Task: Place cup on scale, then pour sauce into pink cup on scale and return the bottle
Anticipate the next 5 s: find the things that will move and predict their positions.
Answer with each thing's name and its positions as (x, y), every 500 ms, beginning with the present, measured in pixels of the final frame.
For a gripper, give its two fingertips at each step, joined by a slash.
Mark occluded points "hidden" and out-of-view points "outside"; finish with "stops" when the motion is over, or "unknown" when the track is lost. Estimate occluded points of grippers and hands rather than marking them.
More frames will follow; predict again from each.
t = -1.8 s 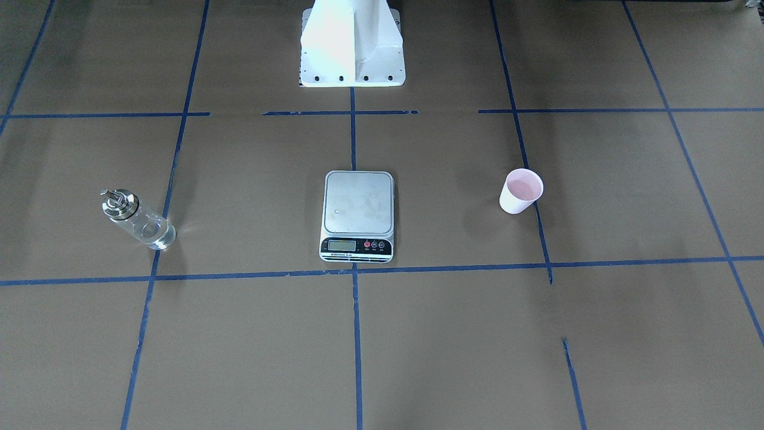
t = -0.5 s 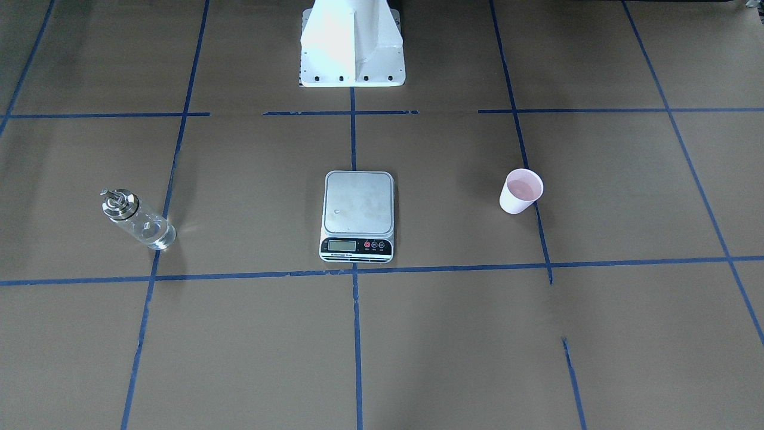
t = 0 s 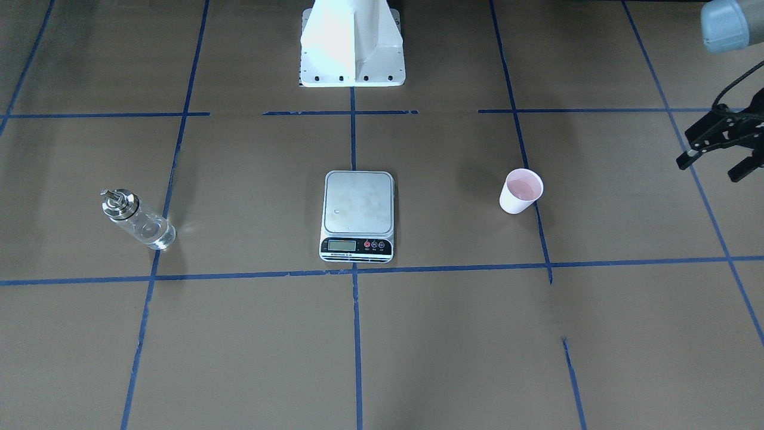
pink cup: (521, 191) (521, 191) (521, 191) (521, 191) (521, 191) (521, 191) (521, 191) (514, 181) (503, 172) (431, 175) (375, 184)
robot's left gripper: (729, 178)/(680, 166) (658, 190)/(613, 179) (611, 196)/(568, 195) (587, 185)/(549, 189) (563, 178)/(527, 184) (557, 179)/(521, 185) (552, 180)/(518, 185) (533, 184)/(529, 185) (520, 167)/(519, 167) (458, 153)/(457, 153) (384, 179)/(383, 180)

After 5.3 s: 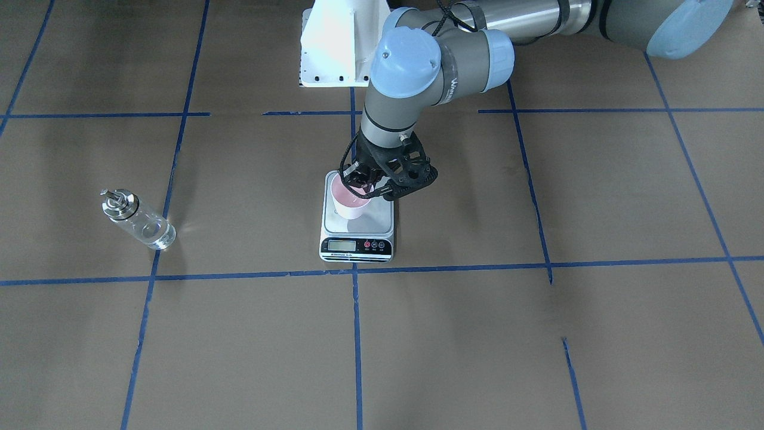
robot's left gripper: (368, 188)/(367, 188) (365, 184)/(364, 184) (374, 185)/(372, 186) (390, 177)/(366, 186) (445, 155)/(403, 165) (510, 138)/(463, 142) (533, 135)/(487, 140) (595, 140)/(546, 142) (630, 144)/(577, 144) stops
robot's right gripper: outside outside outside (7, 116)/outside (94, 110)/(39, 112) (137, 125)/(87, 129) (144, 145)/(95, 150) (146, 166)/(98, 172) (152, 174)/(104, 181) (161, 181)/(114, 188) (157, 191)/(108, 195)

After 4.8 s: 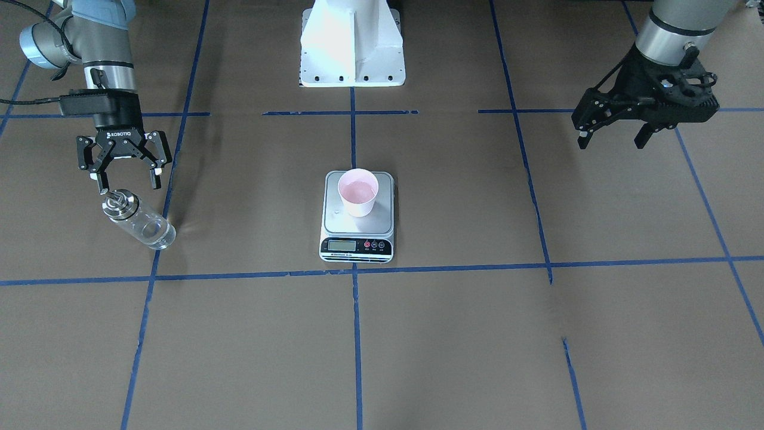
clear glass bottle with metal spout: (140, 220) (140, 220) (140, 220) (140, 220) (140, 220) (140, 220) (140, 220) (138, 218) (129, 209) (119, 199) (116, 190)
robot's left gripper: (635, 145)/(583, 145) (635, 146)/(582, 146) (634, 147)/(582, 147) (634, 147)/(581, 147) (632, 147)/(579, 147) (631, 147)/(579, 147) (631, 147)/(578, 147) (631, 146)/(579, 146) (632, 145)/(579, 145) (634, 145)/(580, 144) (690, 150)/(630, 142)
robot's right gripper: (158, 188)/(110, 192) (164, 199)/(116, 202) (169, 207)/(123, 213) (173, 208)/(126, 214) (169, 210)/(122, 216) (169, 218)/(121, 223) (168, 222)/(120, 227) (162, 226)/(127, 232) (147, 214)/(106, 221) (141, 199)/(96, 206) (140, 201)/(94, 207)

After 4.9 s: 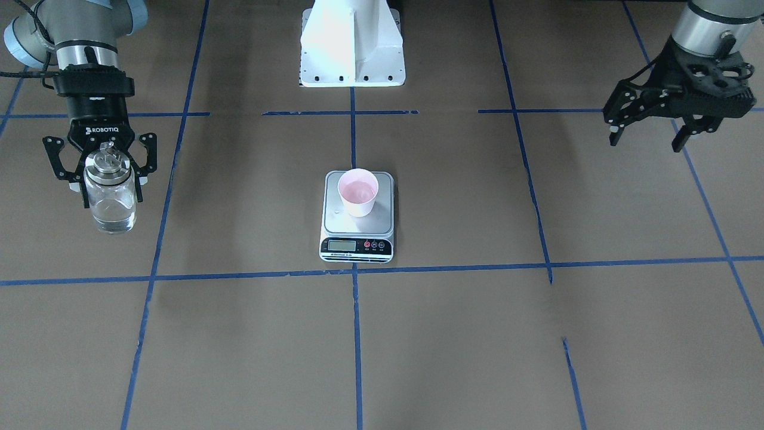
clear glass bottle with metal spout: (111, 191) (146, 187) (180, 182) (207, 179) (233, 179) (257, 191) (257, 192) (258, 192) (259, 189) stops
robot's left gripper: (673, 149)/(615, 143) outside/(738, 152) outside outside outside outside outside stops
robot's right gripper: (141, 200)/(94, 206) (149, 205)/(103, 205) (204, 193)/(167, 186) (237, 189)/(210, 174) (247, 191)/(228, 172) (267, 203)/(254, 184) (265, 208)/(256, 189) (264, 206)/(259, 185) (263, 203)/(262, 181) stops

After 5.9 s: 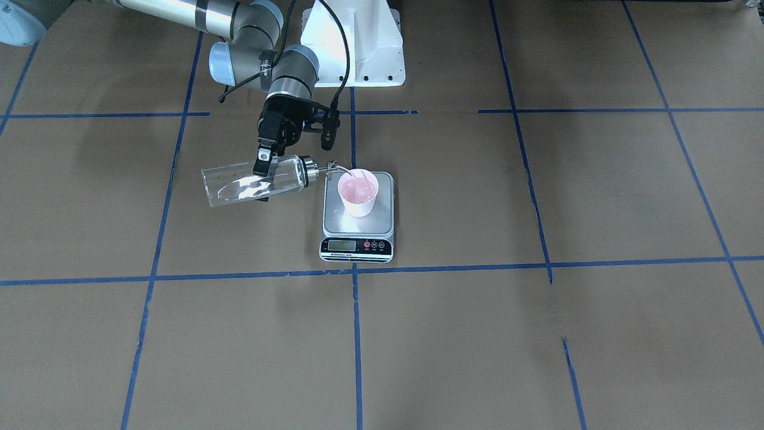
clear glass bottle with metal spout: (259, 180) (256, 177) (257, 174) (265, 174) (258, 177) (231, 186) (205, 194) (148, 208) (126, 214) stops
robot's right gripper: (263, 194)/(262, 171) (262, 189)/(255, 166) (264, 188)/(254, 164) (275, 186)/(259, 166) (286, 185)/(259, 170) (275, 195)/(242, 186) (231, 202)/(194, 202) (158, 224)/(122, 223) (147, 227)/(114, 226) stops

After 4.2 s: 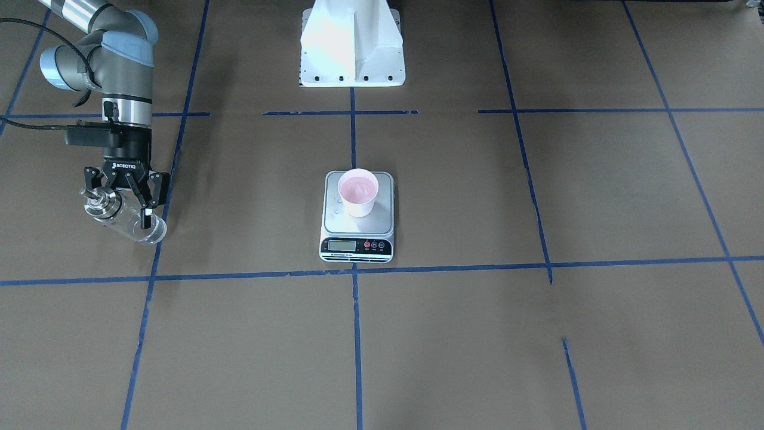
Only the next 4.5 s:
robot's right gripper: (146, 227)/(114, 225) (144, 229)/(111, 226) (152, 226)/(120, 224) (156, 224)/(123, 222) (161, 222)/(120, 219) (164, 218)/(117, 215) (168, 201)/(121, 199) (150, 157)/(101, 158) (121, 116)/(64, 114) (41, 118)/outside

